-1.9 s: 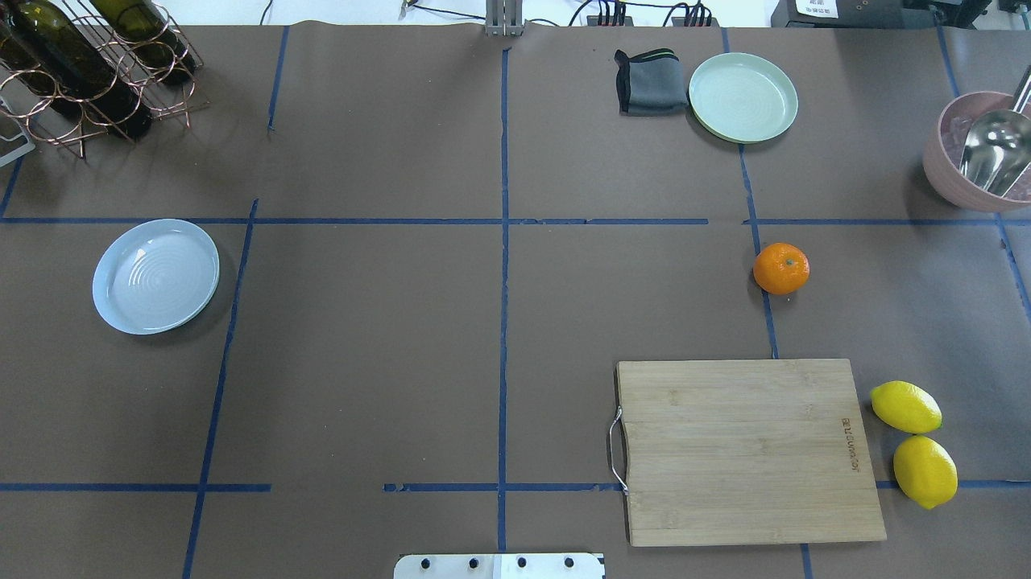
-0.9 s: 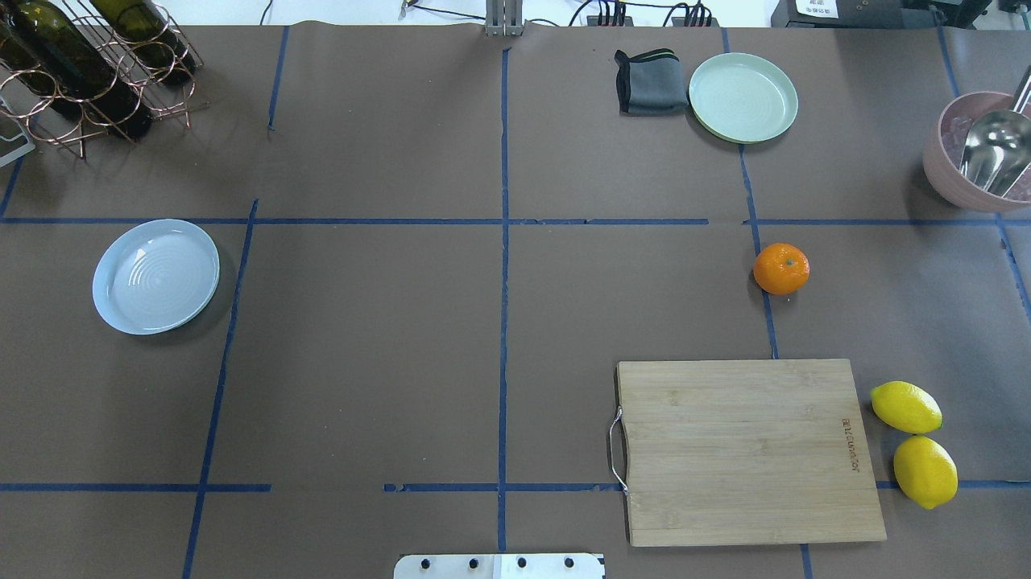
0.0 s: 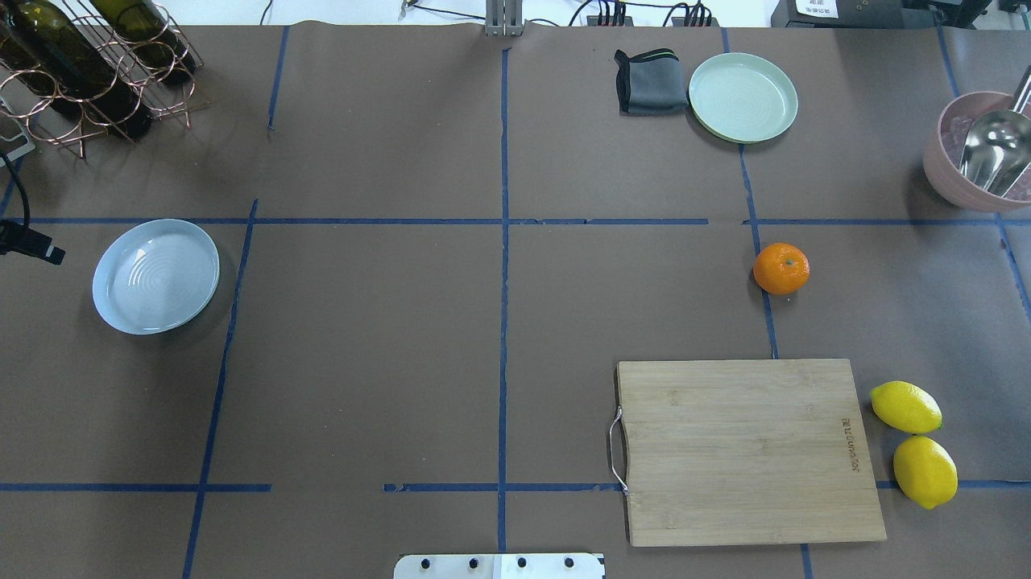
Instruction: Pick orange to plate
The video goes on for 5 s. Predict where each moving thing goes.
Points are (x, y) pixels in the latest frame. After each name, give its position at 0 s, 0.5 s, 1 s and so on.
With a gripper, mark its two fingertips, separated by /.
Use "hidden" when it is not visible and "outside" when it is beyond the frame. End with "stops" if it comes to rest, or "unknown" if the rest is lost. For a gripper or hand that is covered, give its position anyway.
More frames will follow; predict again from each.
light blue plate: (156, 277) (156, 277) (156, 277) (173, 282) (305, 288) (437, 295) (502, 298) stops
robot's left gripper: (9, 249)/(59, 258) (54, 269)/(103, 279) (74, 274)/(110, 281) (110, 268)/(111, 268) (218, 245)/(219, 245) (411, 295)/(412, 295) (444, 301)/(445, 301) (442, 294)/(466, 290) (430, 291)/(484, 279) (431, 291)/(484, 279) (415, 289)/(468, 276)
robot's right gripper: outside outside outside outside outside outside (1019, 221)/outside (928, 231)/(983, 228) (784, 255)/(842, 257) (768, 262)/(826, 263) (755, 269)/(811, 269)

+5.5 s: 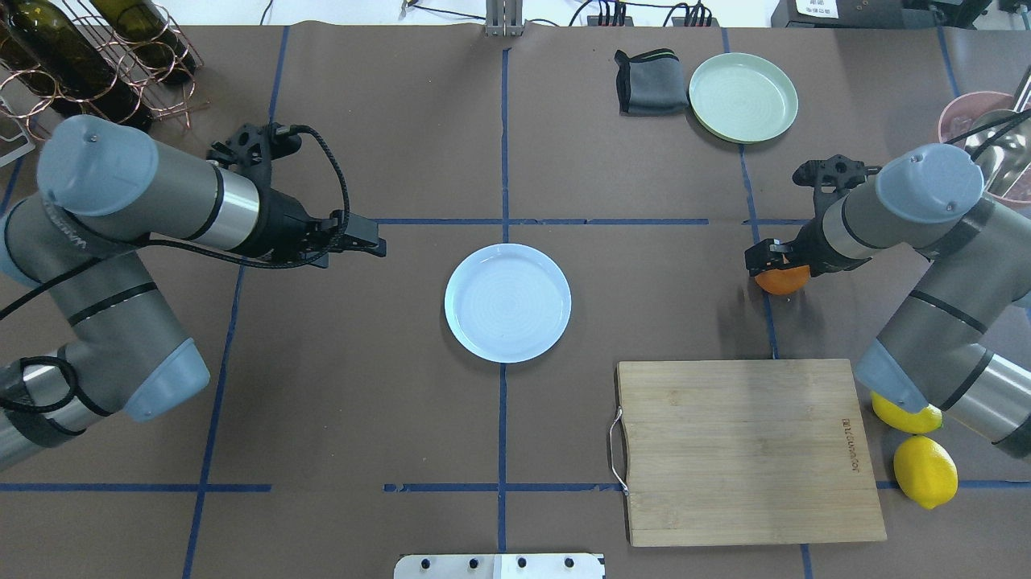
orange: (781, 269) (773, 266) (664, 259) (585, 270) (527, 288) (507, 297) stops
robot's left gripper: (329, 259)/(382, 249) (243, 249)/(295, 244) (113, 238)/(163, 249) (43, 229)/(93, 250) (38, 229)/(89, 249) (38, 230)/(89, 250) (35, 230)/(87, 250) outside/(49, 235) outside outside outside
robot's right gripper: (753, 271)/(808, 271) (751, 271)/(795, 271) (650, 247)/(695, 255) (524, 268)/(570, 282) (484, 284)/(530, 297) (483, 295)/(533, 309) (504, 267)/(563, 286) (724, 212)/(789, 223) (986, 215)/outside outside outside

